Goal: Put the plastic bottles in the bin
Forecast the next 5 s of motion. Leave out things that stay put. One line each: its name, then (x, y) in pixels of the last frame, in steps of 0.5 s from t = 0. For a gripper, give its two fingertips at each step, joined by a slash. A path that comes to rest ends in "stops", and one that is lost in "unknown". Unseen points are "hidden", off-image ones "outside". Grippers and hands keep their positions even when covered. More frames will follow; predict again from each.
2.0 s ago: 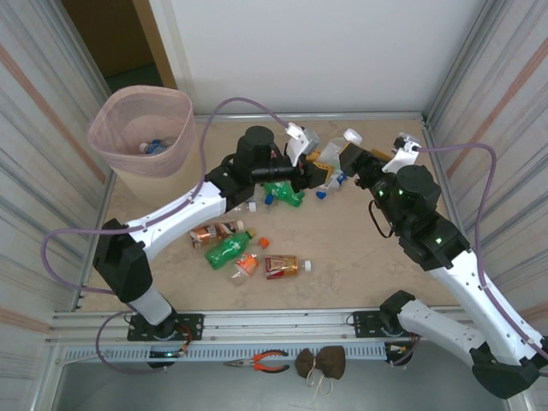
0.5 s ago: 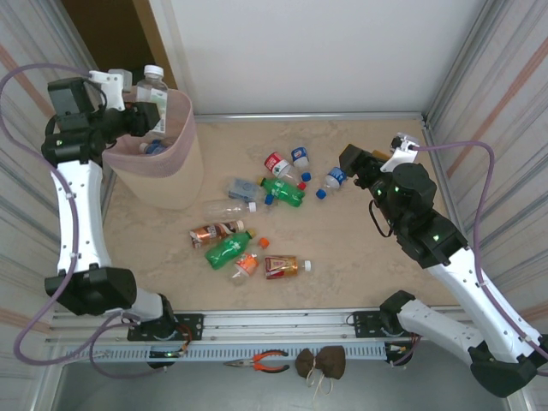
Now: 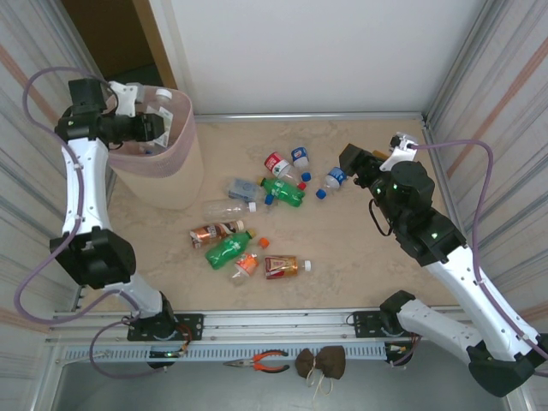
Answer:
clear square bottle with white cap: (158, 123) (170, 135) hidden hidden hidden hidden (171, 144) stops
robot's left gripper: (153, 124)/(164, 125) (168, 143)/(177, 142) (182, 153)/(191, 151) (179, 153)/(195, 149) (171, 139)/(189, 135) (156, 126)/(175, 124) (151, 126)/(172, 126) (156, 132)/(176, 131) stops
robot's right gripper: (350, 145)/(373, 153) (347, 146)/(370, 153) (350, 144)/(373, 152) (352, 146)/(375, 154) (351, 145)/(375, 153) (345, 147)/(368, 156) (332, 163)/(351, 173) (322, 182)/(335, 193) (317, 185)/(327, 195) (318, 188)/(324, 195) (322, 190)/(328, 196)

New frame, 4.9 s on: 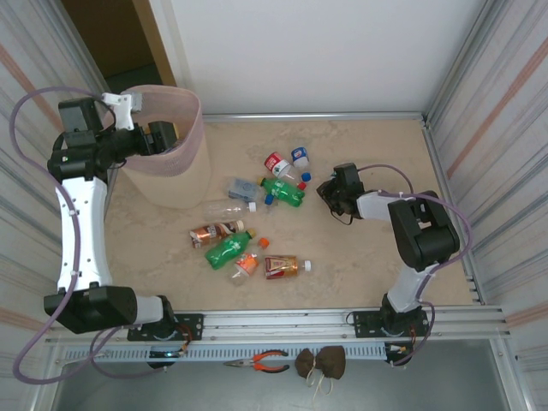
Pepsi bottle with blue cap: hidden (346, 154) (322, 152) (291, 178) (277, 195) (276, 202) (275, 206) (274, 207) (273, 205) (245, 168) (168, 109)
robot's left gripper: (158, 131)/(177, 130) (166, 125)/(184, 125) (186, 123)/(203, 128) (221, 138)/(236, 149) (261, 176)/(274, 191) (277, 204)/(287, 219) (276, 200)/(285, 214) (275, 205)/(283, 218) (277, 204)/(283, 214) (244, 165)/(252, 173) (163, 104)/(177, 109)
robot's right gripper: (321, 191)/(326, 197) (334, 176)/(342, 178) (330, 172)/(338, 166) (307, 182)/(308, 173) (300, 181)/(297, 175) (297, 184)/(294, 178) (296, 190)/(293, 184) (297, 191)/(293, 185) (301, 195)/(294, 180) (311, 198)/(308, 173) (312, 202)/(313, 174)

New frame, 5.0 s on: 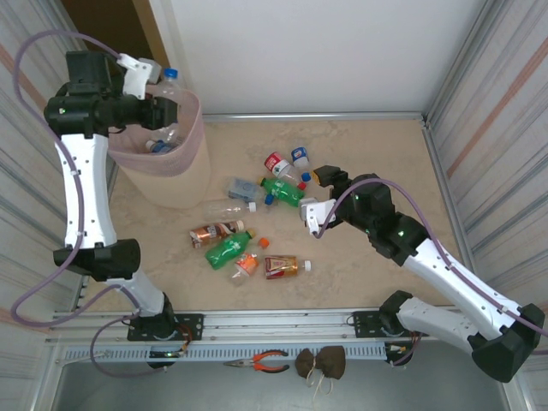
Pepsi bottle with blue cap: (168, 109) (134, 106) (137, 121) (144, 139) (144, 146) stops
robot's left gripper: (164, 105)/(178, 109) (126, 97)/(145, 103) (129, 113)/(146, 120) (138, 136)/(155, 143) (143, 145)/(165, 154) (142, 131)/(167, 139) (142, 119)/(168, 125) (148, 127)/(173, 129) (156, 131)/(179, 132) stops
robot's right gripper: (312, 202)/(312, 174) (315, 205)/(314, 177) (314, 208)/(313, 180) (315, 210)/(313, 182) (313, 213)/(313, 180) (314, 186)/(331, 154) (316, 152)/(338, 143) (309, 161)/(326, 158) (301, 170)/(315, 169) (300, 173)/(312, 172) (302, 176)/(311, 175)

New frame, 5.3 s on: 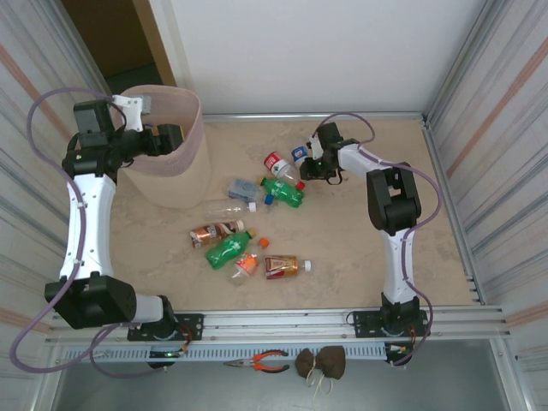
Pepsi bottle with blue cap: (301, 159) (310, 150) (309, 149) (293, 162) (280, 175) (275, 181) (270, 184) (269, 185) (268, 186) (259, 178) (229, 148)
robot's left gripper: (160, 131)/(182, 131) (162, 129)/(183, 129) (169, 127)/(187, 128) (201, 126)/(218, 134) (251, 150)/(263, 166) (283, 180)/(290, 199) (282, 186)/(287, 205) (277, 183)/(280, 197) (277, 185)/(279, 195) (268, 178)/(271, 188) (236, 148)/(244, 156)
robot's right gripper: (303, 176)/(311, 176) (319, 173)/(326, 172) (322, 161)/(327, 155) (311, 163)/(312, 154) (308, 163)/(306, 155) (300, 165)/(296, 161) (300, 166)/(296, 162) (298, 164)/(295, 161) (298, 166)/(293, 162) (307, 171)/(300, 164) (307, 170)/(312, 150)

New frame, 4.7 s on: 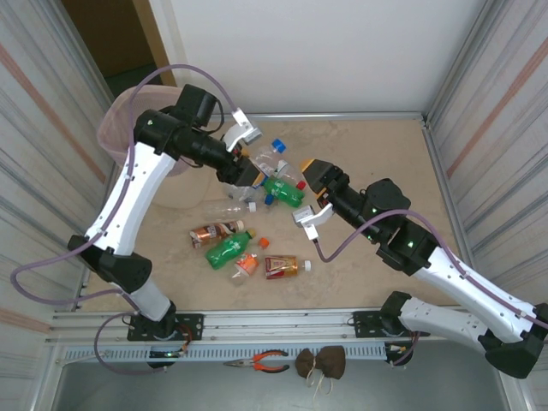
Pepsi bottle with blue cap: (254, 172) (212, 132) (163, 110) (145, 114) (148, 129) (154, 140) (154, 142) (152, 144) (152, 144) (152, 144) hidden
robot's left gripper: (257, 168)/(263, 178) (213, 132)/(223, 137) (158, 102)/(171, 105) (139, 108)/(153, 112) (146, 133)/(158, 137) (149, 145)/(165, 150) (152, 141)/(174, 147) (150, 127)/(174, 131) (149, 121)/(173, 125) (155, 127)/(179, 130) (157, 131)/(180, 133)
robot's right gripper: (307, 174)/(302, 164) (310, 166)/(324, 143) (309, 168)/(328, 147) (307, 170)/(325, 149) (305, 172)/(323, 151) (304, 175)/(325, 152) (305, 170)/(329, 148) (306, 162)/(326, 149) (292, 163)/(308, 152) (277, 162)/(291, 151) (272, 164)/(286, 154)

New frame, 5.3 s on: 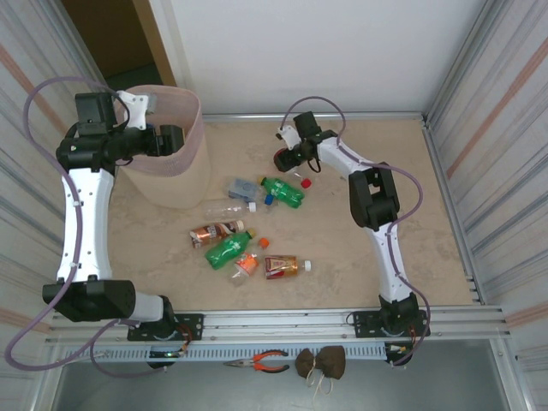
clear bottle with red label and cap: (289, 166) (313, 184) (324, 202) (323, 209) (322, 209) (321, 207) (322, 198) (315, 183) (300, 188) (287, 201) (281, 206)
robot's left gripper: (159, 134)/(182, 135) (162, 135)/(185, 135) (170, 132)/(190, 132) (177, 130)/(196, 129) (182, 130)/(200, 129) (182, 129)/(200, 129) (185, 130)/(202, 129) (193, 129)/(209, 130) (216, 133)/(232, 140) (259, 166)/(269, 182) (271, 195)/(280, 211)
robot's right gripper: (279, 164)/(292, 155) (309, 174)/(322, 169) (313, 203)/(330, 200) (318, 220)/(337, 216) (317, 230)/(333, 226) (320, 233)/(333, 232) (322, 228)/(331, 227) (325, 209)/(334, 204) (325, 194)/(327, 184) (316, 185)/(313, 176) (306, 180)/(302, 173)

